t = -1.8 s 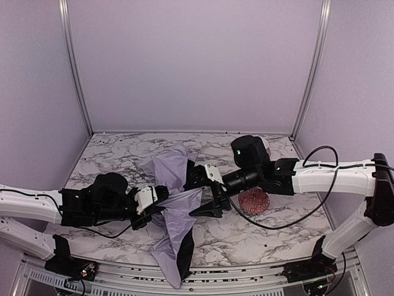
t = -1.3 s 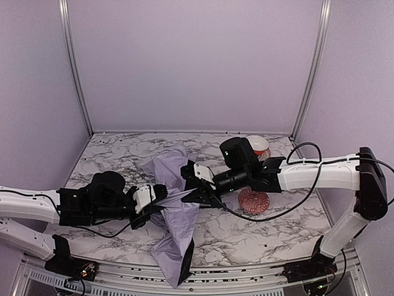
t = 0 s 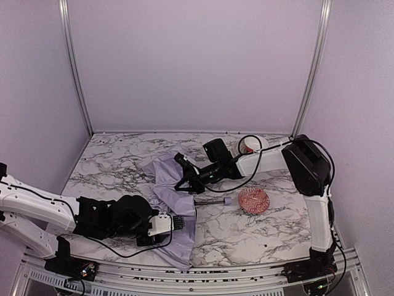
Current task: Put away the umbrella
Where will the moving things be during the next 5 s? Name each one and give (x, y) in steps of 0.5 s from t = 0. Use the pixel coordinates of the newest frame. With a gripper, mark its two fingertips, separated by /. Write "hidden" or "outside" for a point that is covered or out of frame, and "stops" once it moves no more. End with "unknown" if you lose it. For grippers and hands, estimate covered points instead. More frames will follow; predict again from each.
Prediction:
lavender folding umbrella: (176, 207) (177, 208) (176, 209) (176, 208) (177, 207) (177, 207) (177, 200) (180, 169) (191, 126) (185, 169) (185, 186)
robot's left gripper: (167, 220)/(168, 234) (165, 207)/(170, 229) (129, 149)/(150, 159) (132, 165)/(149, 171) (152, 192)/(162, 201) (154, 229)/(163, 244) (158, 238)/(161, 242) (159, 200)/(159, 201) (176, 156)/(181, 161) (157, 193)/(172, 216) (149, 209)/(166, 234)
robot's right gripper: (177, 188)/(177, 188) (181, 201)/(181, 200) (176, 182)/(176, 181) (182, 201)/(186, 178) (211, 193)/(217, 179) (201, 213)/(204, 205) (203, 203)/(203, 202) (209, 171)/(209, 170) (217, 148)/(217, 147) (214, 183)/(214, 182) (214, 198)/(214, 198)

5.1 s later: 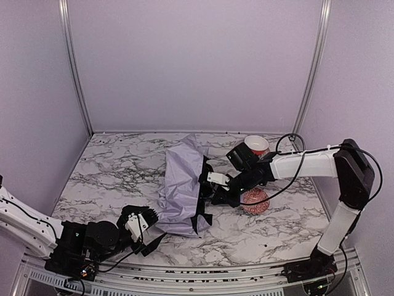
lavender folding umbrella: (185, 191) (176, 211) (174, 220) (174, 221) (174, 221) (174, 221) (178, 218) (181, 214) (182, 213) (183, 214) (184, 218)
robot's left gripper: (149, 209)/(166, 234) (141, 171)/(165, 187) (163, 192)/(168, 197) (172, 201)/(172, 201) (168, 203)/(168, 203) (163, 196)/(171, 207) (169, 198)/(176, 221) (167, 232)/(168, 252) (171, 240)/(171, 240) (179, 221)/(179, 221) (177, 222)/(177, 222)
robot's right gripper: (212, 203)/(212, 203) (204, 228)/(204, 227) (203, 236)/(202, 222) (199, 185)/(205, 163) (176, 176)/(182, 167) (191, 181)/(191, 181) (198, 197)/(198, 197) (195, 190)/(198, 189) (188, 178)/(198, 168) (181, 213)/(185, 208) (188, 212)/(192, 209)

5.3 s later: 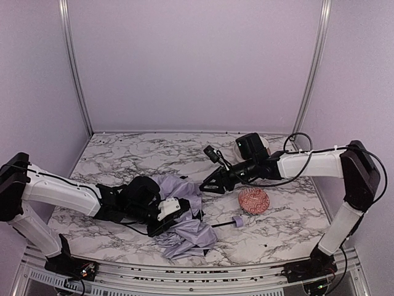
lavender folding umbrella: (183, 219) (183, 219) (183, 219) (183, 220) (183, 219) (183, 219) (183, 219) (187, 214) (190, 220) stops
robot's left gripper: (177, 225)/(177, 226) (176, 219)/(178, 229) (170, 195)/(177, 214) (169, 203)/(177, 219) (140, 170)/(156, 176) (146, 178)/(161, 183) (138, 180)/(154, 184) (140, 172)/(156, 176) (158, 188)/(171, 195) (170, 182)/(179, 187) (174, 187)/(179, 190)
robot's right gripper: (200, 189)/(204, 184) (191, 215)/(193, 204) (201, 199)/(205, 189) (190, 217)/(193, 206) (193, 209)/(198, 191) (177, 163)/(185, 156) (165, 182)/(165, 182) (186, 169)/(186, 169) (196, 202)/(198, 201) (197, 167)/(208, 163) (190, 179)/(201, 177)

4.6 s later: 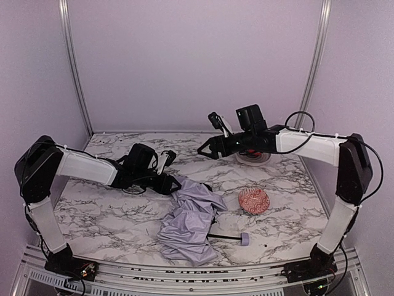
lavender folding umbrella: (191, 222) (191, 222) (191, 222) (192, 221) (194, 223) (196, 225) (197, 228) (201, 226) (203, 225) (198, 227) (179, 232)
robot's left gripper: (171, 183)/(180, 187) (175, 188)/(178, 190) (174, 191)/(174, 191) (176, 190)/(176, 190) (186, 200)/(186, 200) (184, 202)/(184, 202) (182, 190)/(185, 206) (175, 201)/(180, 221) (192, 222)/(192, 222) (182, 223)/(182, 223) (163, 227)/(163, 227)
robot's right gripper: (198, 153)/(209, 150) (186, 182)/(197, 179) (183, 182)/(183, 182) (203, 154)/(204, 154) (189, 174)/(194, 169) (190, 165)/(197, 160) (189, 182)/(189, 182) (201, 168)/(201, 168) (203, 162)/(203, 162) (222, 183)/(222, 183) (202, 192)/(202, 192)

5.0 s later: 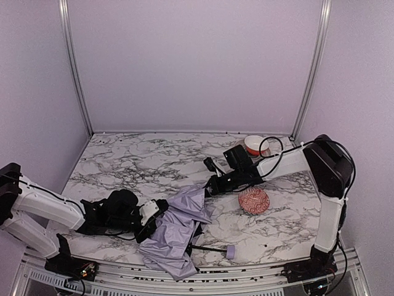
lavender folding umbrella: (179, 232) (177, 234) (176, 234) (177, 231) (181, 226) (183, 224) (184, 222) (183, 216) (183, 210) stops
robot's left gripper: (163, 227)/(163, 227) (161, 226)/(161, 226) (161, 224)/(161, 224) (163, 225)/(163, 225) (169, 220)/(169, 220) (170, 221)/(170, 221) (161, 212)/(171, 222) (156, 199)/(166, 221) (186, 222)/(187, 235) (180, 211)/(180, 211) (180, 213)/(180, 213)
robot's right gripper: (202, 192)/(202, 192) (200, 205)/(200, 205) (198, 205)/(202, 204) (199, 197)/(209, 184) (191, 252)/(187, 226) (187, 235)/(187, 233) (189, 225)/(189, 225) (185, 221)/(185, 221) (185, 219)/(185, 219) (187, 222)/(187, 222) (195, 225)/(195, 221)

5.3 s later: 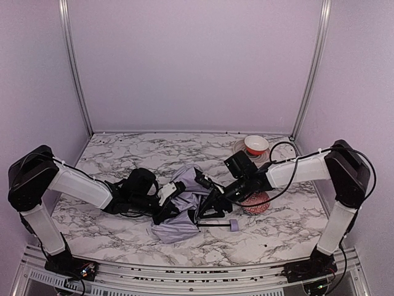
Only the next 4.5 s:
robot's left gripper: (181, 215)/(181, 215) (181, 215)/(181, 215) (177, 203)/(184, 215) (166, 182)/(175, 192) (177, 194)/(180, 197) (176, 194)/(181, 198) (147, 164)/(165, 173) (176, 206)/(178, 233) (187, 206)/(187, 206) (181, 204)/(181, 204)
robot's right gripper: (200, 216)/(202, 209) (185, 220)/(187, 213) (190, 211)/(190, 211) (191, 211)/(191, 211) (187, 198)/(187, 198) (191, 201)/(191, 201) (191, 205)/(191, 205) (190, 205)/(190, 205) (189, 206)/(189, 206) (188, 210)/(188, 210)

